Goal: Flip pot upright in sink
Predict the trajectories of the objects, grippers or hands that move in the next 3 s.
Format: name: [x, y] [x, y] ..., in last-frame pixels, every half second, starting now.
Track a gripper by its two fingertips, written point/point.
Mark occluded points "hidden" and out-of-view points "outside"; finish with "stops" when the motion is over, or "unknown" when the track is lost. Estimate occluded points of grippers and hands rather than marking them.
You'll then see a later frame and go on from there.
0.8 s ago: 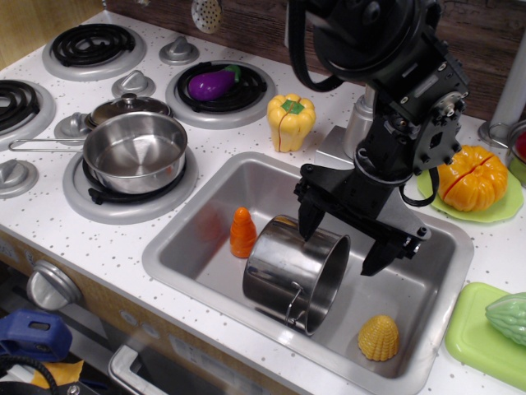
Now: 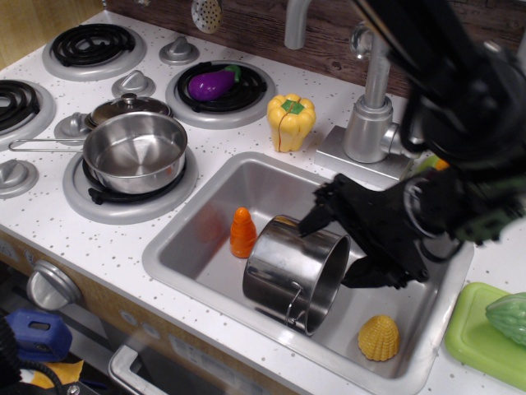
steel pot with two handles: [296, 275] [296, 275] [296, 275] [305, 276] [314, 278] [314, 279] [310, 280]
black robot gripper: [300, 233]/[344, 283] [297, 236]/[333, 287] [282, 239]/[317, 286] [275, 243]/[306, 278] [268, 247]/[295, 269] [257, 250]/[284, 268] [250, 251]/[278, 271]

